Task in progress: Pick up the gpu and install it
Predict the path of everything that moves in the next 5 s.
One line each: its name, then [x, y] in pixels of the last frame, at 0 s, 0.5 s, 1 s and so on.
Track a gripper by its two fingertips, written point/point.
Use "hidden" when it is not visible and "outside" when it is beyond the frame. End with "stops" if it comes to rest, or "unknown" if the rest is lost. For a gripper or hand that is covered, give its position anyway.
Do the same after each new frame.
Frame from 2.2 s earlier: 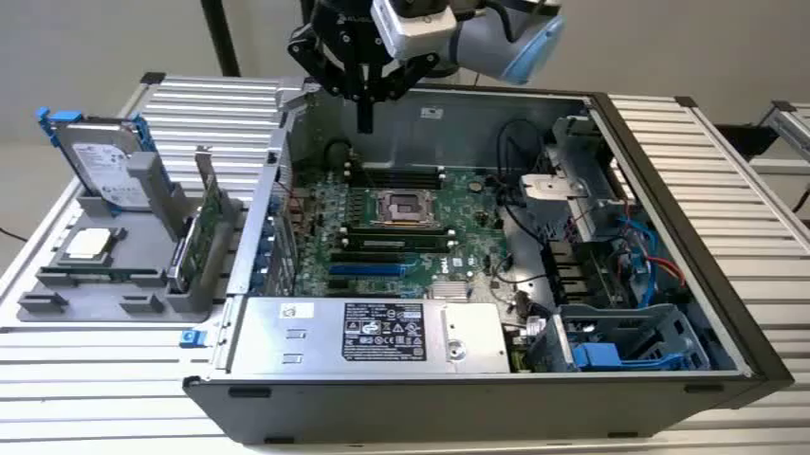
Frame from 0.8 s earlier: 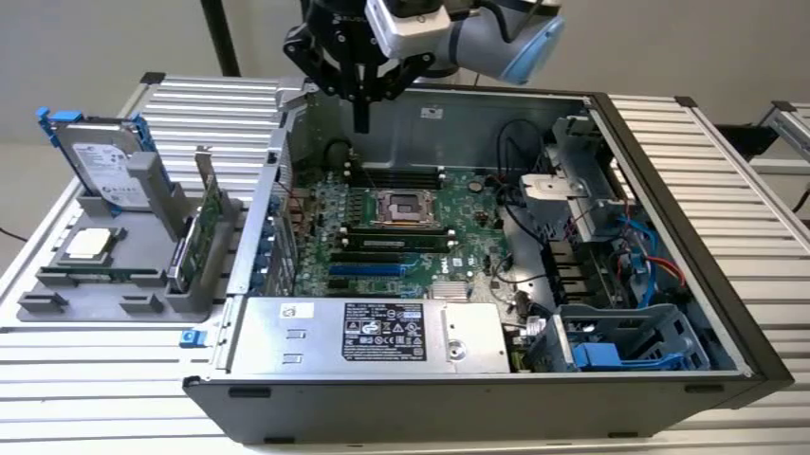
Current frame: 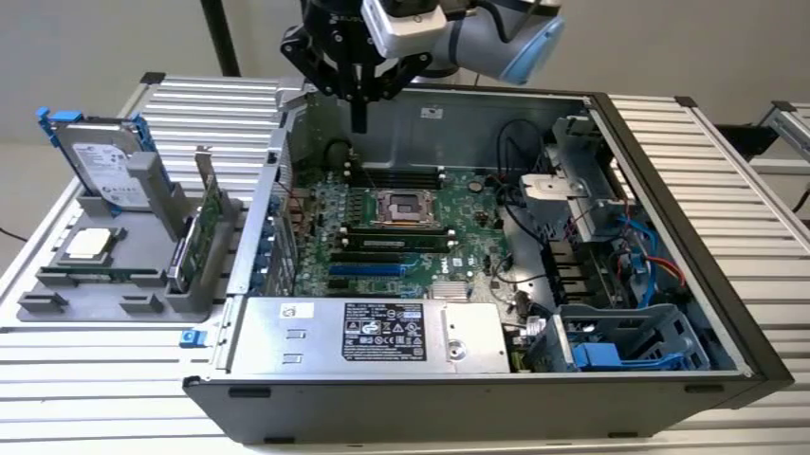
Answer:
black two-finger gripper: [356, 131]/[362, 131] [353, 131]/[360, 131] [351, 131]/[357, 131] [349, 131]/[355, 131] [345, 131]/[351, 131] [340, 131]/[347, 131] [336, 131]/[342, 131] [332, 131]/[338, 131] [327, 131]/[333, 131] [320, 131]/[327, 131] [315, 131]/[321, 131]

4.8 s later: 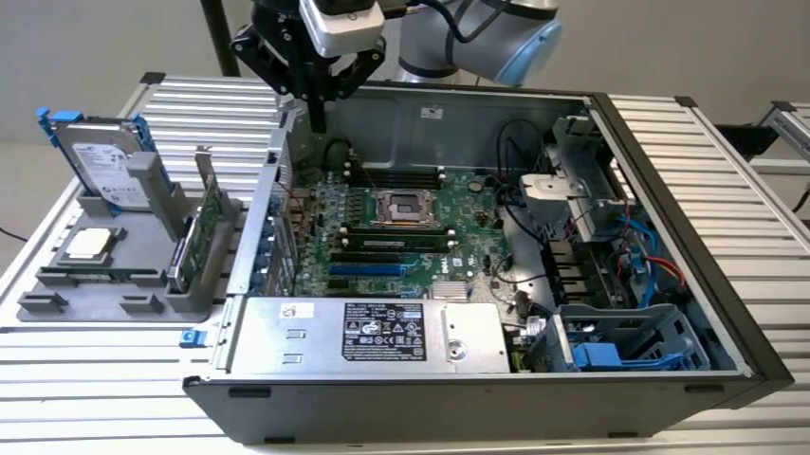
black two-finger gripper: [316, 131]/[323, 131] [313, 131]/[319, 131] [309, 131]/[315, 131] [306, 131]/[312, 131] [304, 131]/[310, 131] [300, 131]/[306, 131] [296, 131]/[302, 131] [292, 131]/[298, 131] [289, 131]/[295, 131] [285, 132]/[291, 132] [280, 133]/[286, 133]

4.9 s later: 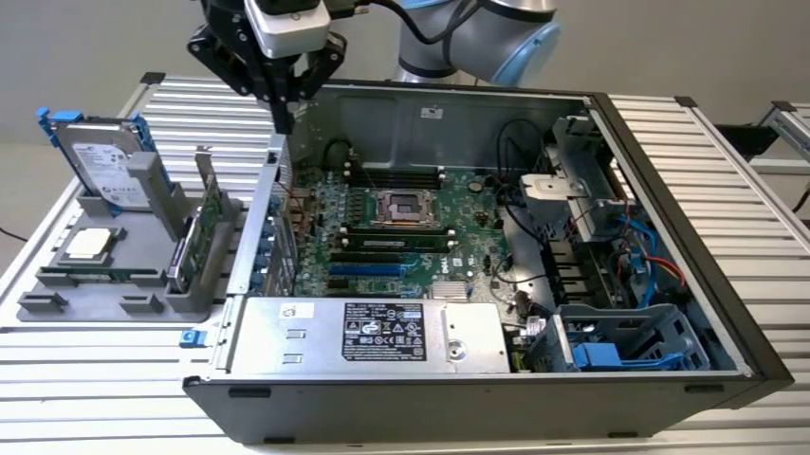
black two-finger gripper: [281, 133]/[287, 133] [277, 133]/[284, 133] [275, 133]/[281, 133] [269, 133]/[275, 133] [264, 133]/[270, 133] [259, 133]/[265, 133] [253, 133]/[260, 133] [247, 133]/[254, 133] [241, 133]/[248, 133] [235, 133]/[242, 133] [228, 133]/[234, 133]

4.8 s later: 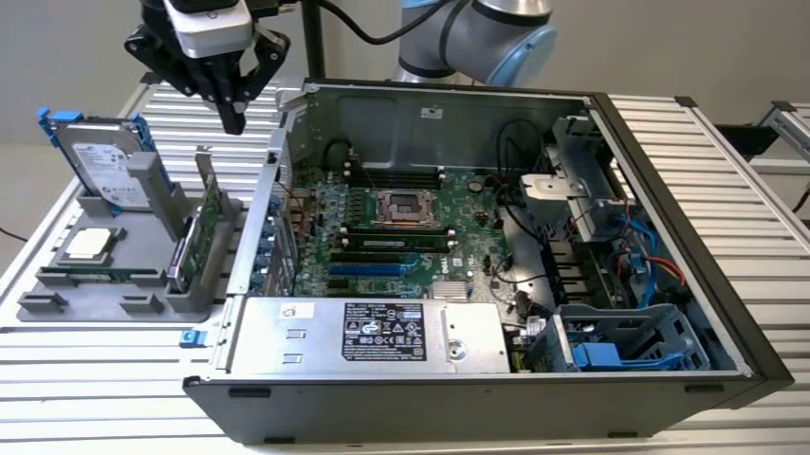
black two-finger gripper: [232, 133]/[238, 133] [222, 134]/[228, 134] [213, 134]/[220, 134] [205, 134]/[211, 134] [196, 134]/[202, 134] [188, 134]/[194, 134] [181, 134]/[188, 134] [176, 134]/[182, 134] [170, 134]/[177, 134] [165, 134]/[171, 134] [158, 134]/[165, 134]

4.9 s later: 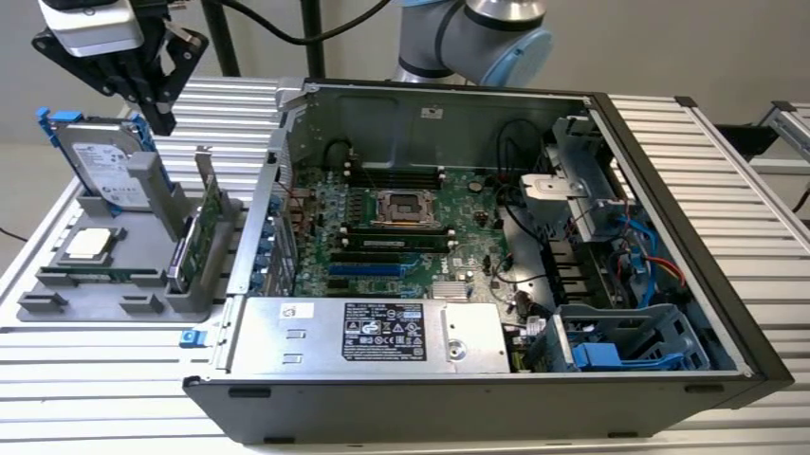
black two-finger gripper: [159, 134]/[166, 134] [154, 134]/[160, 134] [149, 134]/[156, 134] [147, 135]/[153, 135] [144, 135]/[150, 135] [143, 135]/[149, 135] [142, 135]/[149, 135] [134, 131]/[158, 134] [125, 130]/[167, 134] stops

